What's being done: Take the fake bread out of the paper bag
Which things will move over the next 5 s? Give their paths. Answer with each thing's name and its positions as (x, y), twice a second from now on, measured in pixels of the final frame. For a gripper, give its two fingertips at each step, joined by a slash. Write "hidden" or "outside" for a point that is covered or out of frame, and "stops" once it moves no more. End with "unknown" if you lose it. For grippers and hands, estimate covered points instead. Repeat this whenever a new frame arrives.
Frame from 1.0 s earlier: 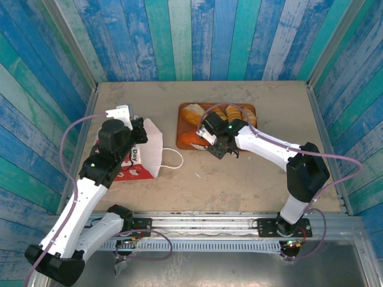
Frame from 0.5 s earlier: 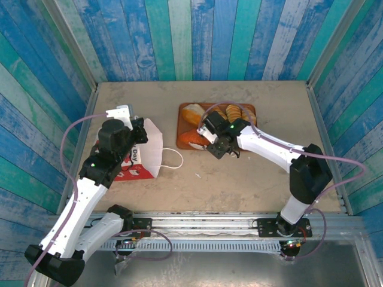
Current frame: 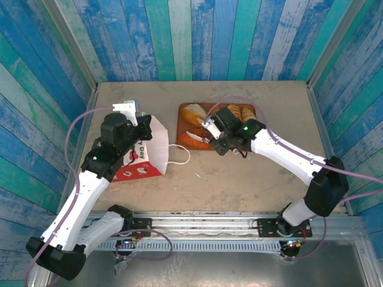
metal tongs with white tips: (211, 138) (228, 125) (249, 115) (278, 113) (280, 124) (282, 133) (278, 137) stops
robot's right gripper: (213, 146)/(221, 138) (223, 134)/(232, 127) (246, 124)/(257, 118) (276, 119)/(289, 118) (278, 125)/(289, 127) (274, 137)/(285, 139) (270, 140)/(282, 142) (270, 142)/(285, 144) (272, 132)/(291, 136) (217, 129)/(227, 128) (186, 161)/(191, 160)

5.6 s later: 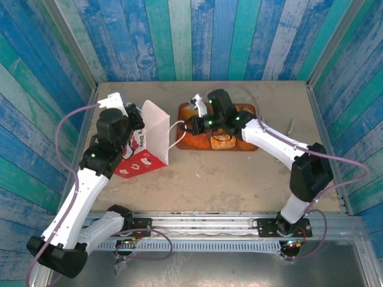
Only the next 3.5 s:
red and white paper bag: (142, 141) (145, 124) (148, 108) (148, 95) stops
robot's left gripper: (134, 106)/(134, 106) (119, 80)/(119, 80) (122, 62)/(122, 62) (121, 56)/(129, 53) (109, 63)/(129, 56) (91, 90)/(113, 81) (110, 142)/(129, 135) (118, 133)/(137, 131)
robot's right gripper: (181, 128)/(181, 128) (181, 98)/(181, 98) (180, 83)/(180, 83) (174, 78)/(181, 78) (190, 77)/(206, 72) (271, 116)/(295, 117) (268, 133)/(290, 134) (259, 131)/(280, 129)

